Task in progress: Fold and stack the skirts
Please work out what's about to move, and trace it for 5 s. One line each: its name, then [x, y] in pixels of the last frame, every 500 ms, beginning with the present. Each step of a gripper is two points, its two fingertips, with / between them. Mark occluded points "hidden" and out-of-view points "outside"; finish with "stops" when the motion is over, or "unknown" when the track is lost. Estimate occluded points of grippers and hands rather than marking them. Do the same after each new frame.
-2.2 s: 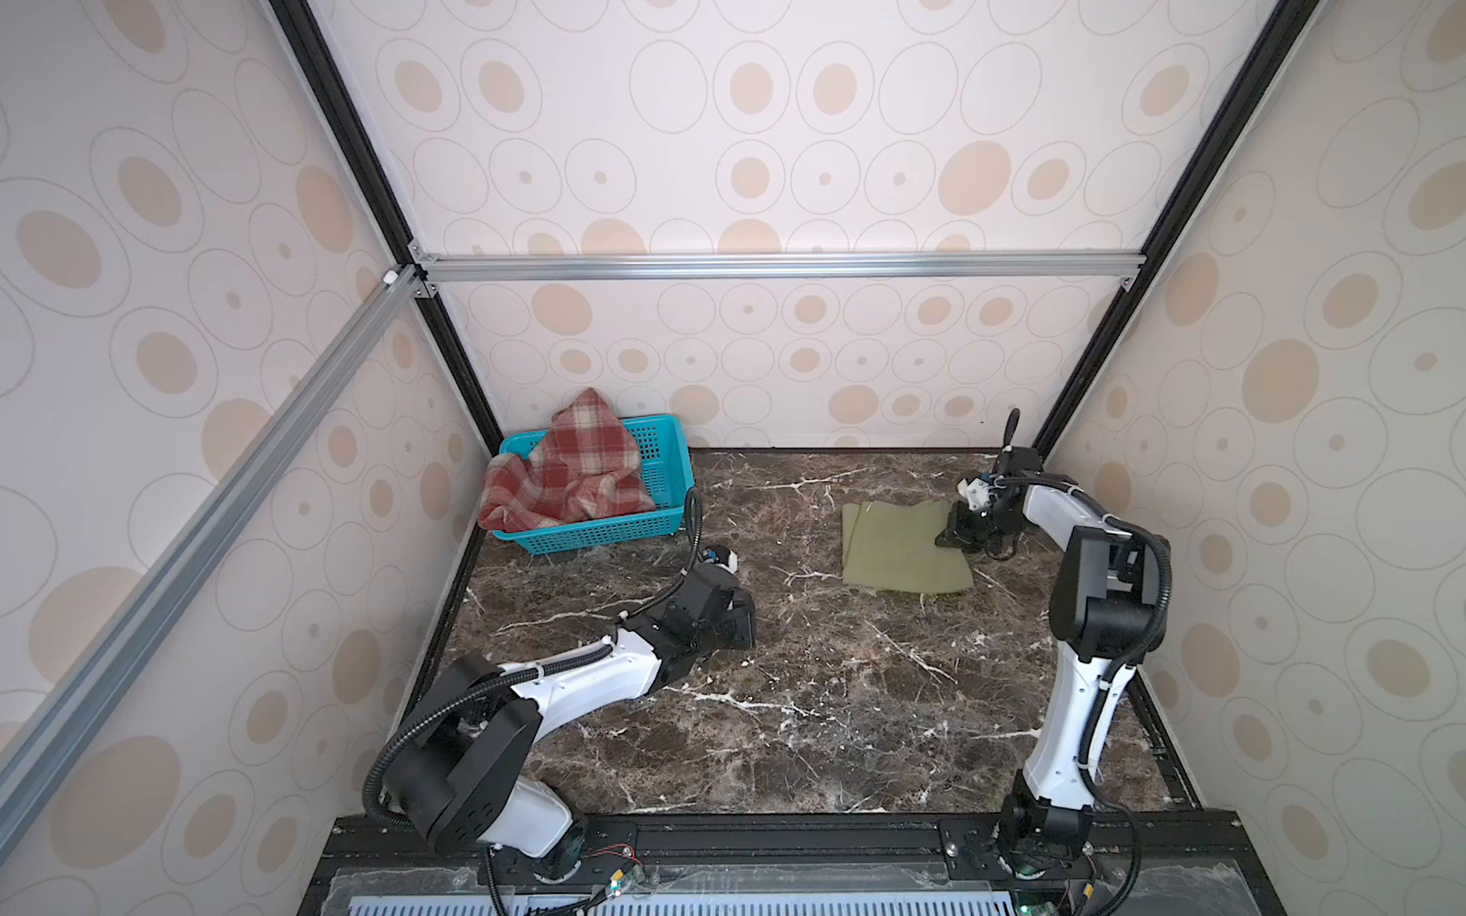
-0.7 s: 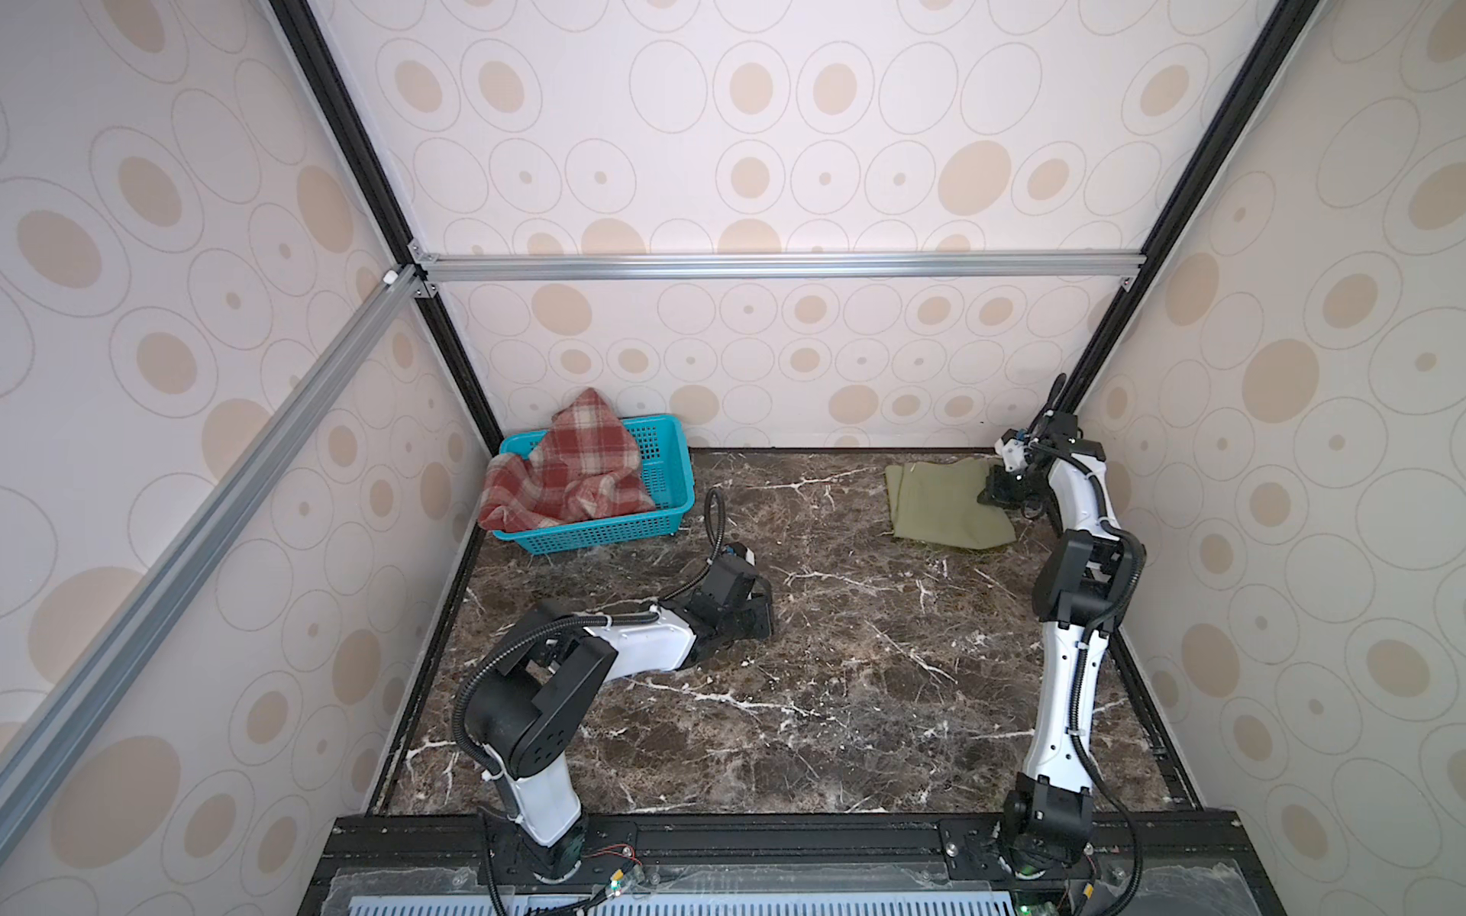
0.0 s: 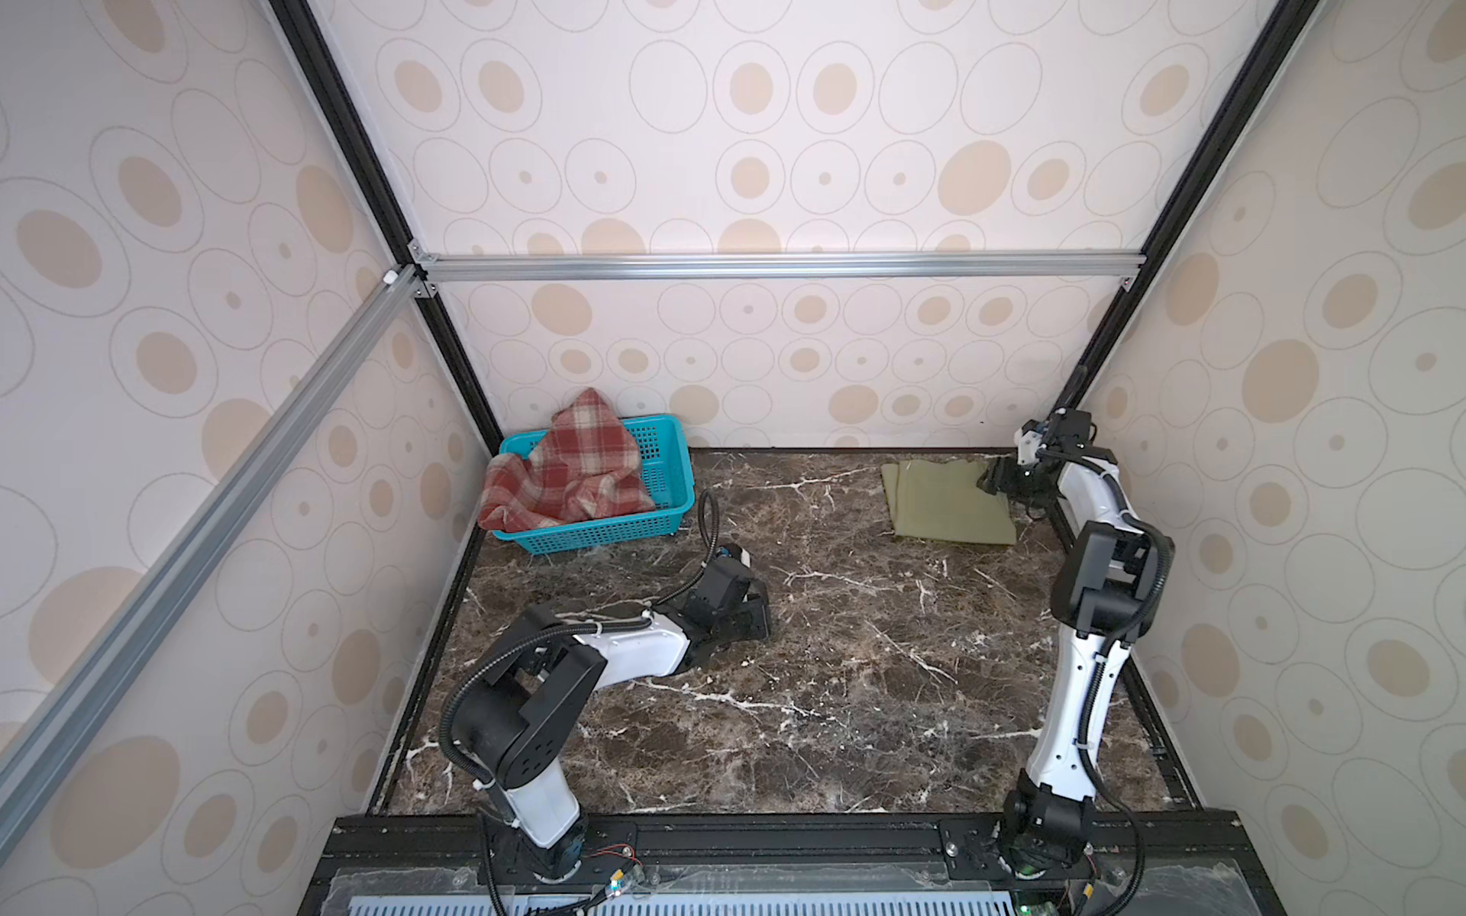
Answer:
red plaid skirt: [573, 474] [573, 474] [573, 474] [573, 474] [573, 474] [574, 473] [597, 425] [708, 449] [785, 568] [780, 617] [779, 616]
robot's left gripper: [764, 610]/[766, 610] [705, 564]/[725, 559] [577, 490]/[618, 470] [588, 489]/[630, 476] [589, 495]/[619, 489] [599, 482]/[601, 481] [568, 331]/[571, 331] [710, 335]/[713, 335] [740, 517]/[751, 515] [668, 625]/[703, 612] [665, 677]/[692, 665]
robot's right gripper: [978, 482]/[1008, 492] [973, 462]/[1007, 473] [862, 553]/[896, 555] [852, 559]/[886, 560] [845, 556]/[878, 556] [843, 556]/[876, 556] [850, 529]/[882, 530] [866, 524]/[900, 525] [886, 545]/[922, 547] [848, 617]/[885, 614] [836, 701]/[875, 694]

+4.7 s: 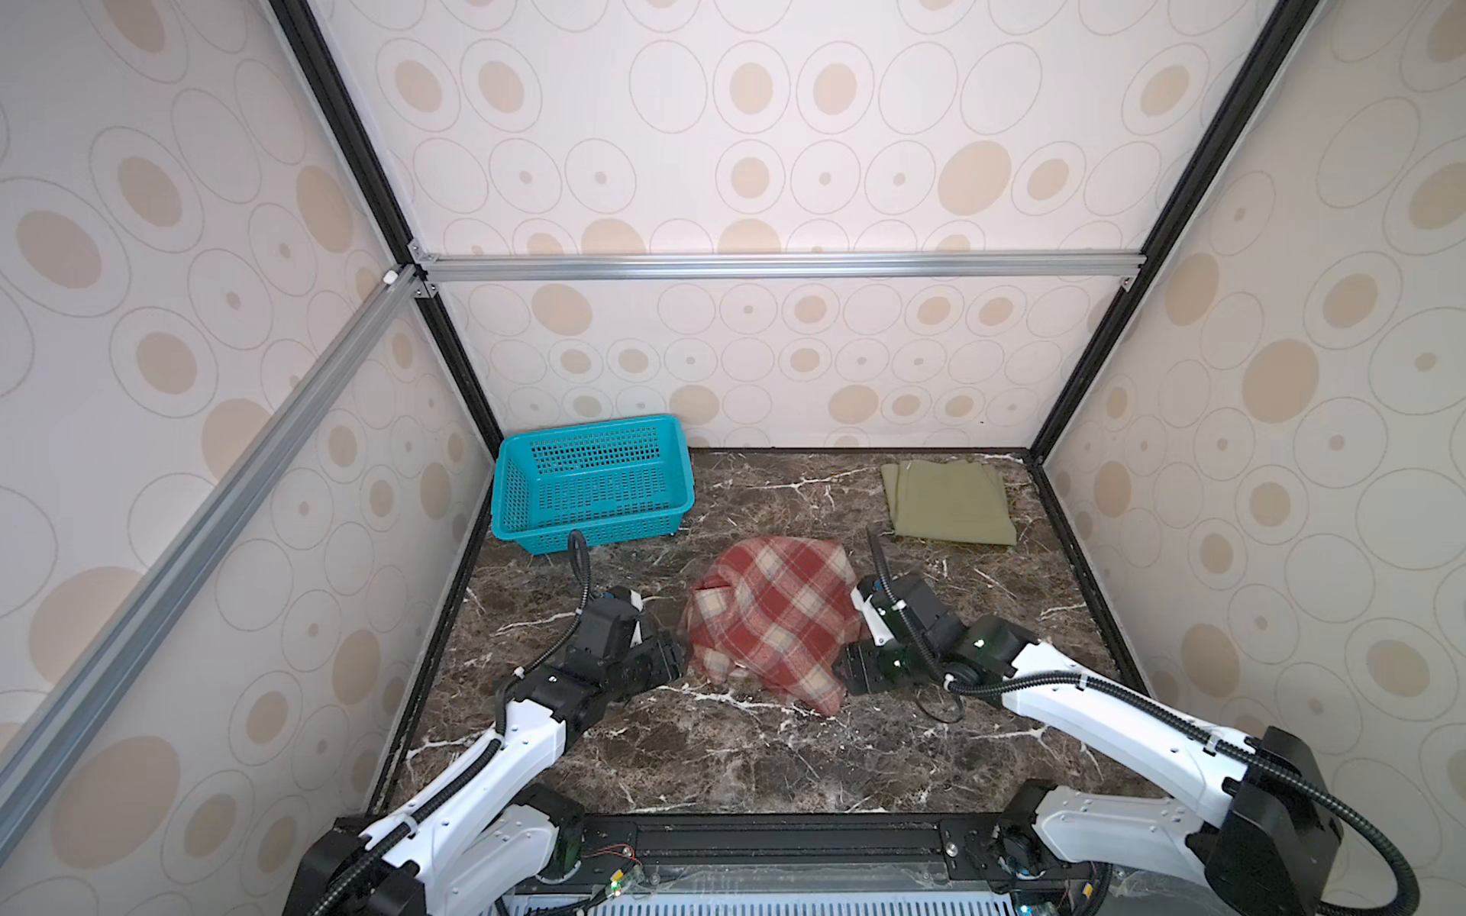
red plaid skirt: [779, 616] [779, 616] [779, 614] [775, 610] [772, 602] [777, 590] [783, 578] [796, 513] [793, 523] [793, 623] [790, 641]
robot's left gripper: [659, 664]/[692, 650] [669, 667]/[693, 657] [674, 655]/[696, 647] [685, 643]/[688, 642] [677, 587]/[679, 586] [636, 475]/[637, 475] [632, 461]/[634, 460] [671, 409]/[673, 408] [669, 483]/[671, 483] [640, 667]/[660, 657] [644, 652]/[671, 639]
robot's right gripper: [835, 669]/[874, 661] [834, 703]/[868, 696] [825, 714]/[858, 707] [820, 700]/[830, 697] [841, 600]/[844, 599] [869, 536]/[872, 536] [885, 539]/[887, 539] [898, 453]/[900, 453] [893, 542]/[895, 542] [884, 697]/[906, 704] [873, 692]/[900, 699]

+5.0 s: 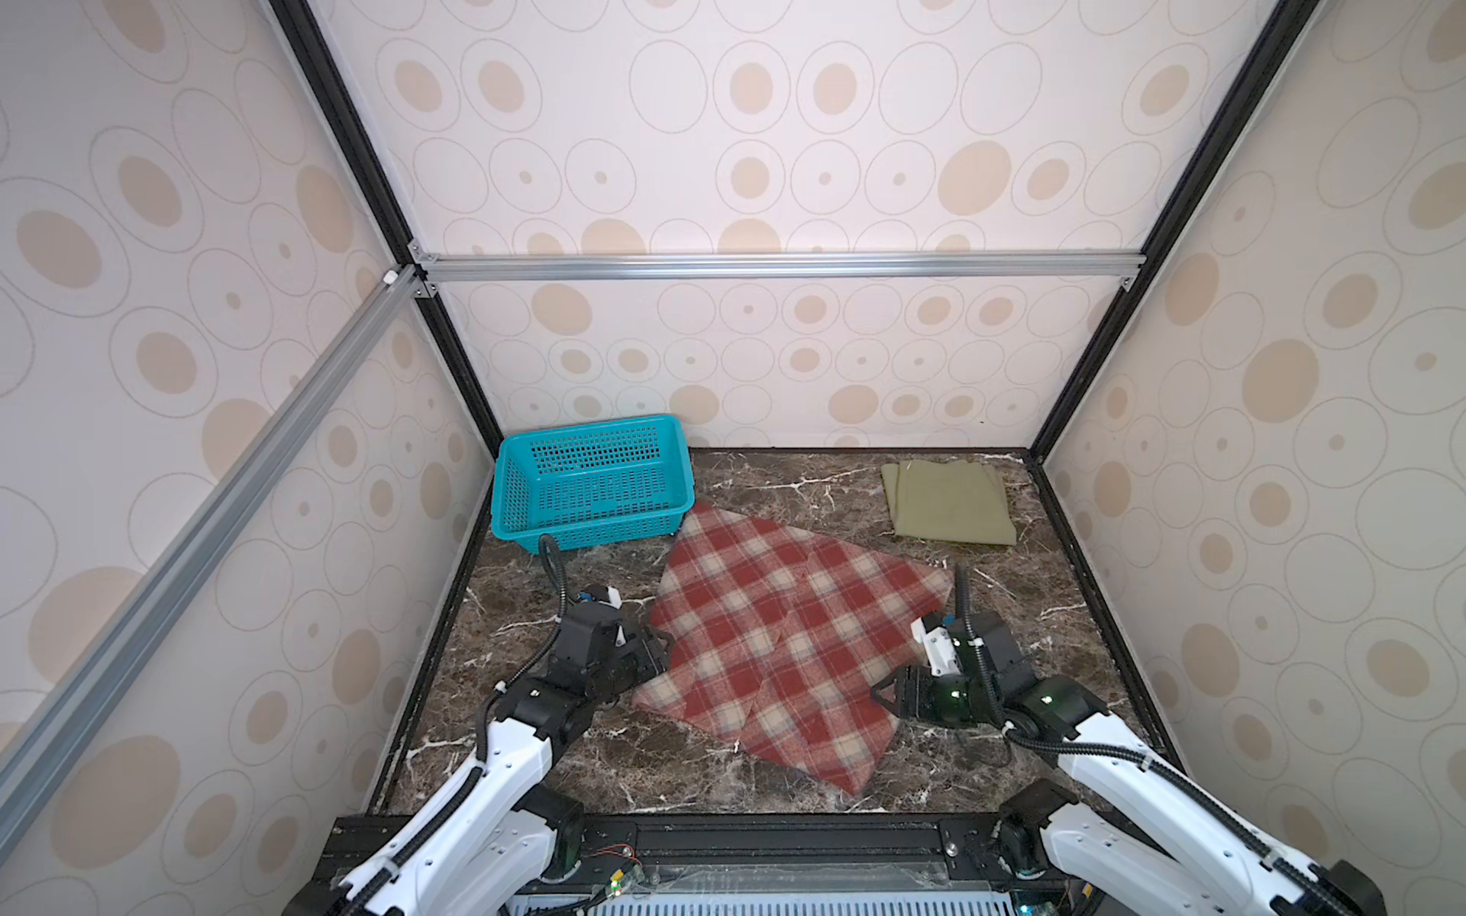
robot's left gripper: [644, 652]/[671, 639] [667, 661]/[691, 651] [668, 656]/[696, 648] [670, 655]/[697, 645] [678, 669]/[704, 660] [672, 681]/[698, 670] [674, 675]/[701, 664] [679, 663]/[706, 652] [681, 660]/[708, 649] [663, 667]/[700, 652] [656, 719]/[689, 707]
robot's right gripper: [873, 692]/[900, 699] [897, 695]/[902, 697] [900, 643]/[901, 644] [882, 605]/[884, 605] [894, 614]/[896, 614] [937, 586]/[939, 587] [970, 564]/[971, 565] [976, 538]/[977, 539] [989, 532]/[991, 533] [967, 544]/[981, 555] [898, 622]/[923, 633]

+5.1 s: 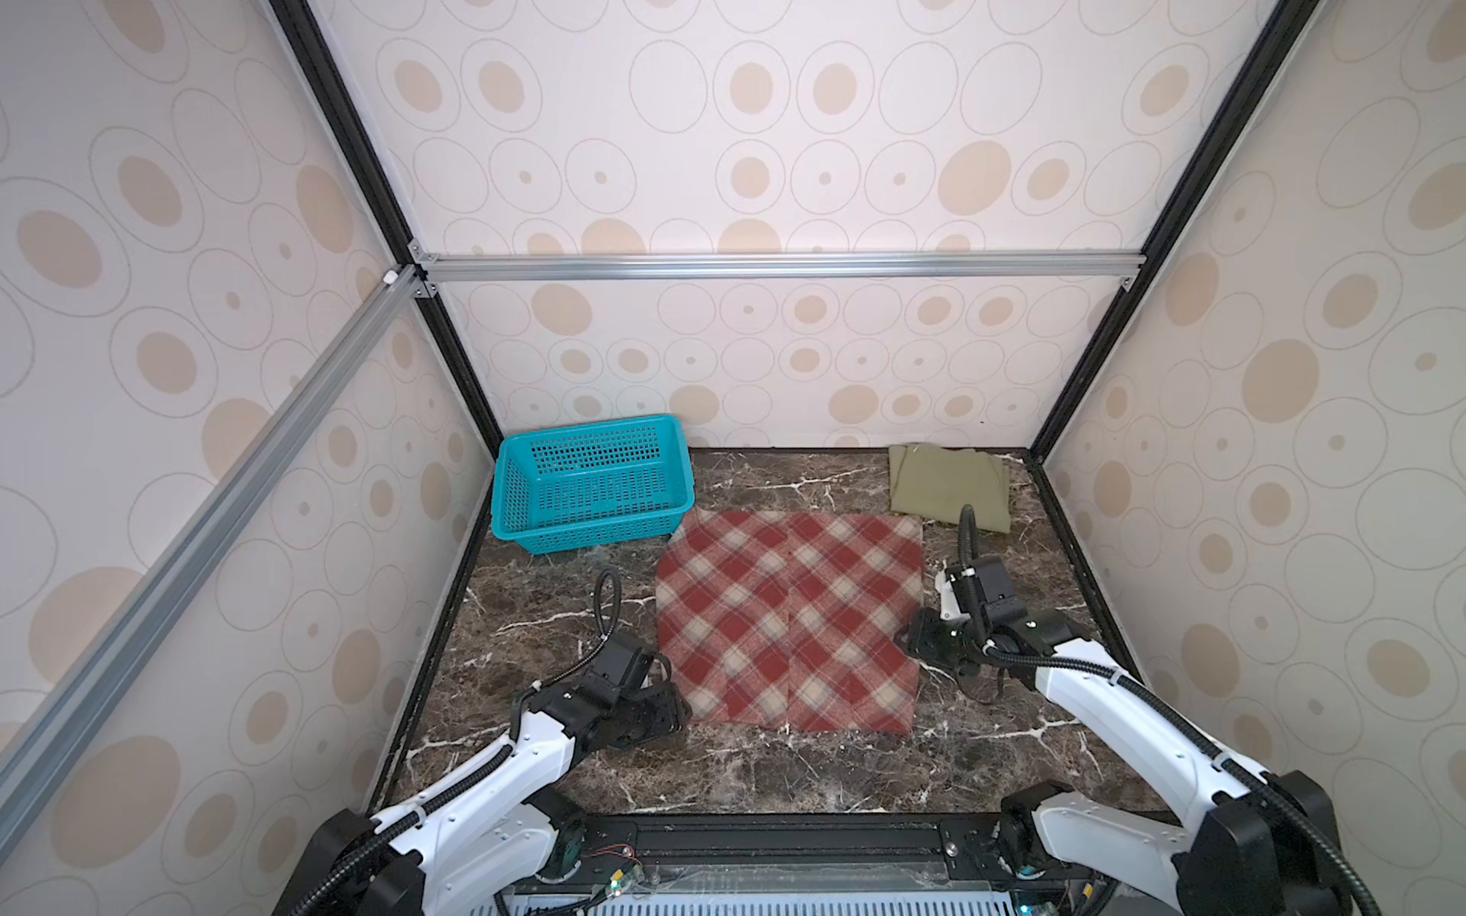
red plaid skirt: [790, 621] [789, 611] [787, 601] [782, 581] [730, 568] [685, 526] [700, 530] [751, 572] [795, 611] [808, 629] [808, 628]
robot's left gripper: [658, 726]/[691, 714] [678, 717]/[697, 710] [686, 715]/[689, 714] [681, 619]/[683, 618] [630, 498]/[633, 496] [600, 472]/[604, 471] [665, 544]/[668, 543] [791, 651]/[794, 651] [810, 684]/[843, 688] [735, 662]/[766, 657] [693, 669]/[722, 658]
robot's right gripper: [896, 639]/[921, 650] [891, 710]/[917, 722] [889, 722]/[893, 724] [887, 602]/[889, 603] [880, 466]/[883, 467] [816, 407]/[817, 408] [823, 468]/[825, 469] [906, 571]/[908, 572] [921, 569]/[945, 582] [912, 611]/[915, 613] [913, 608]/[914, 609]

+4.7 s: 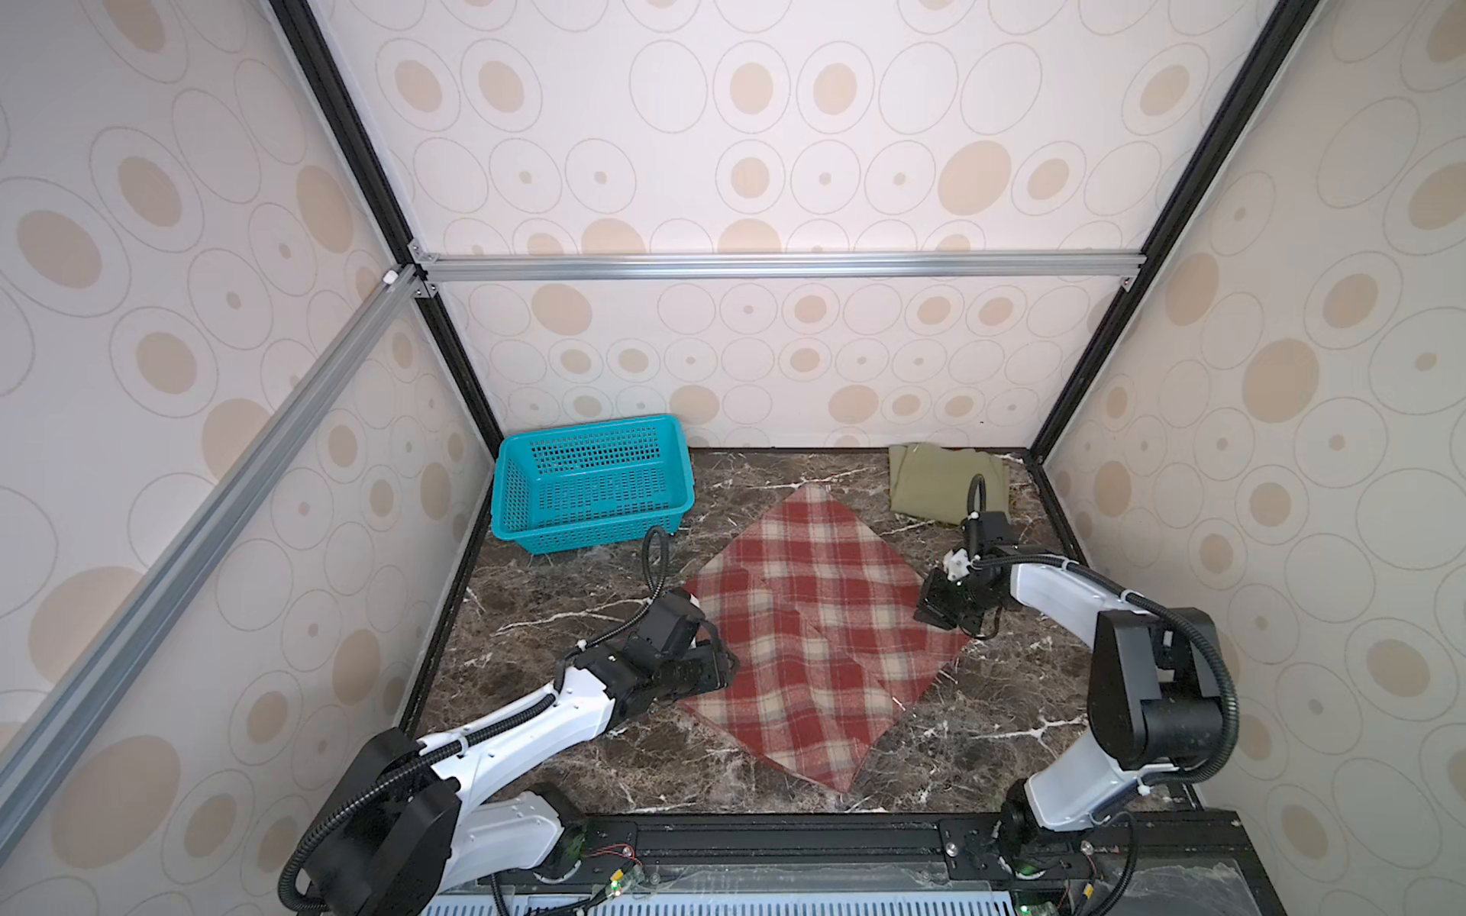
red plaid skirt: [813, 637] [804, 622] [796, 611] [795, 611] [795, 611] [793, 611] stops
robot's left gripper: [707, 672]/[737, 664] [677, 670]/[705, 657] [645, 668]/[676, 653] [628, 683]/[655, 670] [623, 689]/[646, 676] [636, 673]/[638, 672] [624, 667]/[625, 666] [620, 667]/[622, 666] stops
robot's right gripper: [915, 617]/[917, 618] [906, 585]/[907, 586] [897, 543]/[909, 549] [891, 583]/[904, 589] [880, 582]/[892, 586] [873, 584]/[885, 588] [846, 686]/[868, 677] [873, 738]/[877, 736] [861, 737]/[864, 736] [866, 745]/[885, 737] [847, 750]/[868, 735]

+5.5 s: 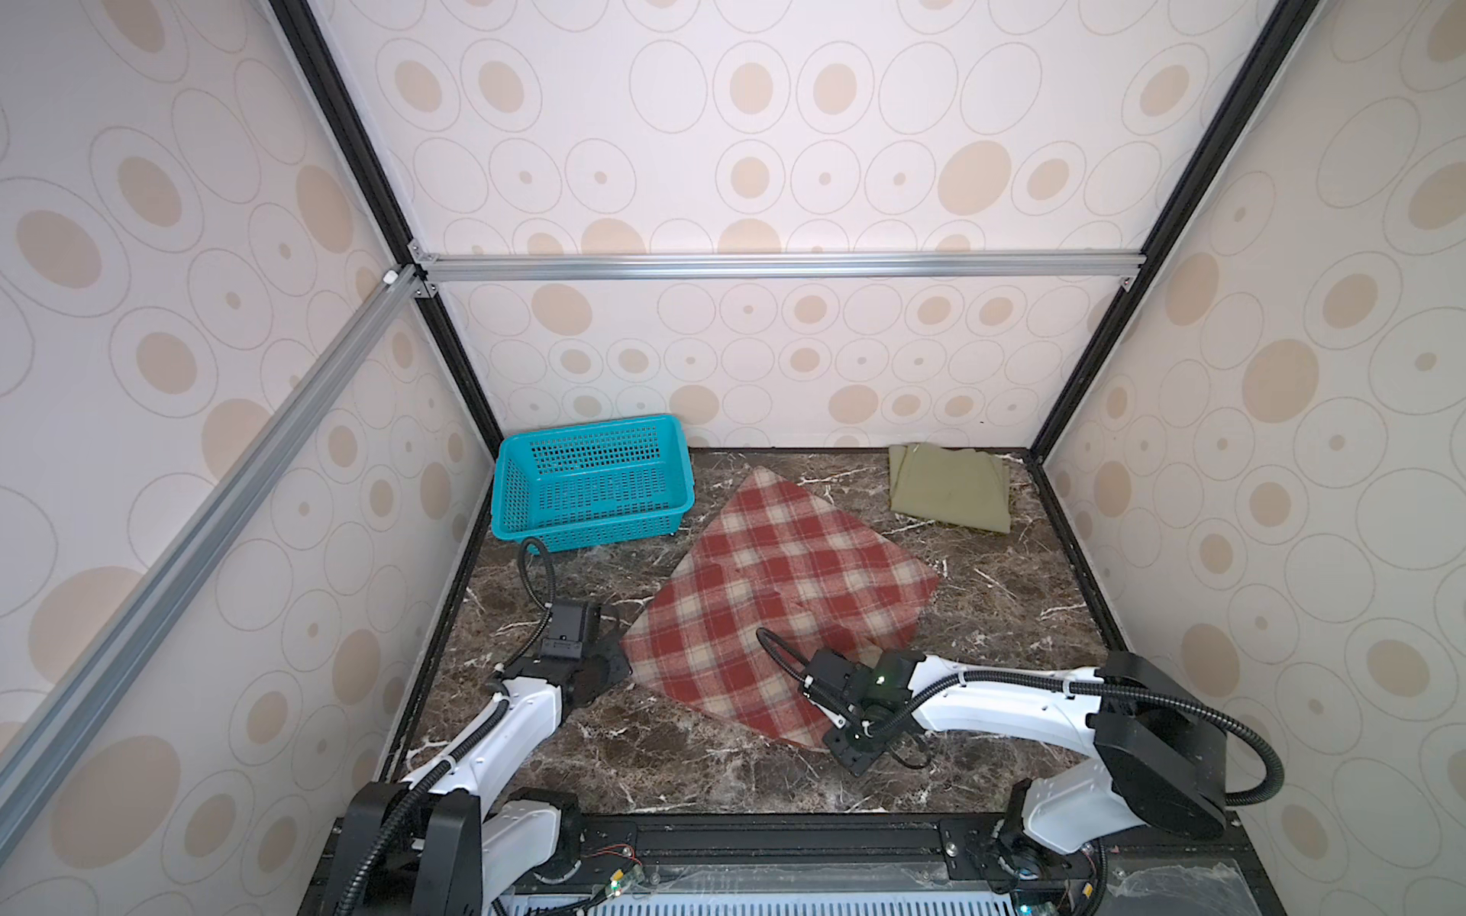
red plaid skirt: [781, 611] [779, 613] [765, 623] [747, 634] [722, 648] [726, 650] [736, 650] [743, 650] stops
robot's left gripper: [610, 667]/[612, 666] [607, 665]/[609, 663] [585, 612]/[587, 611] [562, 604]/[564, 602] [548, 574]/[550, 573] [611, 545]/[613, 544] [647, 532]/[648, 531] [659, 527]/[661, 526] [661, 526]/[663, 525] [672, 528]/[674, 527] [677, 530]/[679, 529]
robot's right gripper: [843, 761]/[862, 742] [849, 754]/[852, 750] [830, 739]/[833, 735] [824, 771]/[826, 767] [812, 759]/[815, 756] [832, 717]/[835, 717] [858, 706]/[861, 706] [862, 700]/[866, 700] [866, 691]/[869, 691] [873, 686]/[877, 686] [874, 679]/[877, 679]

